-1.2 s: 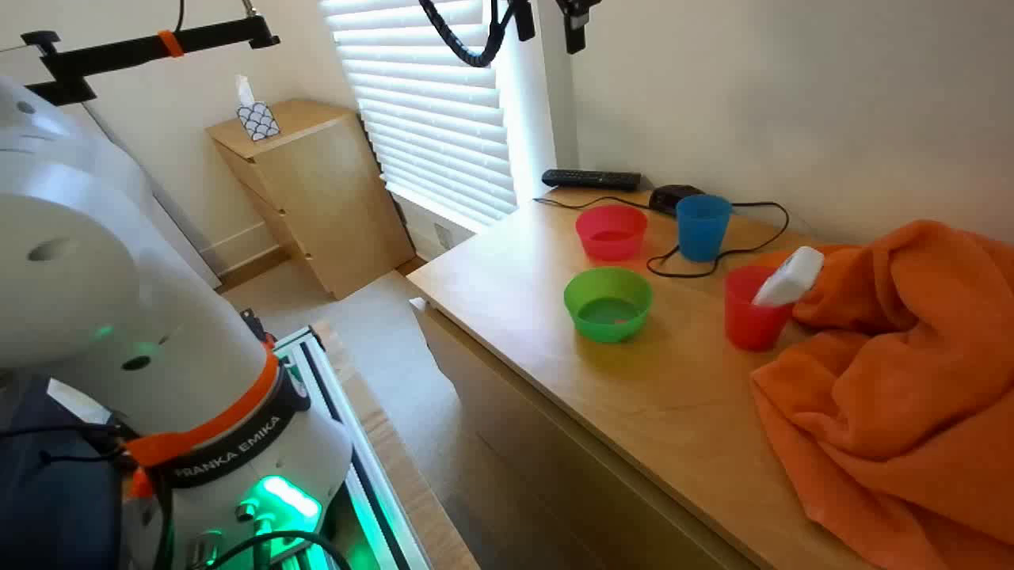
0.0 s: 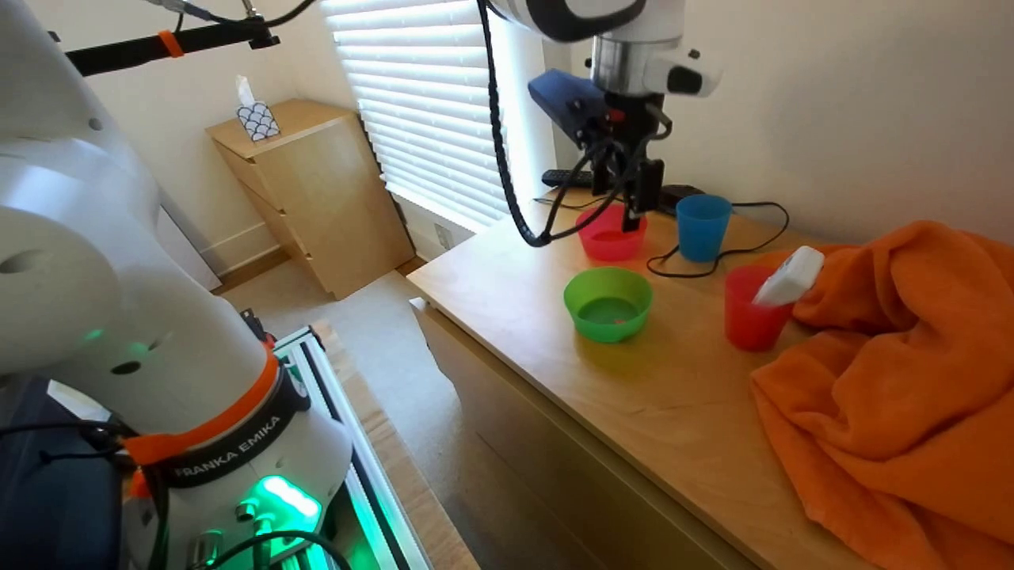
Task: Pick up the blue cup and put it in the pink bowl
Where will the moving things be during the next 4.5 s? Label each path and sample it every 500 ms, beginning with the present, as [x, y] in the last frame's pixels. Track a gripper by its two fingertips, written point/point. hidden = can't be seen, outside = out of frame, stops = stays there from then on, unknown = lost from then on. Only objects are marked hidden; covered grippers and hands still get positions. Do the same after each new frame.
blue cup: [702, 228] [702, 228] [702, 228] [701, 228] [699, 223] [689, 206] [654, 180] [608, 172] [603, 195] [606, 211]
gripper: [629, 228]/[599, 196] [652, 225]/[624, 192] [710, 235]/[695, 197] [711, 245]/[704, 222] [703, 235]/[702, 233] [699, 228]/[699, 227] [667, 191]/[666, 189] [618, 183]/[616, 181] [614, 208]/[613, 207] [618, 226]/[617, 225]

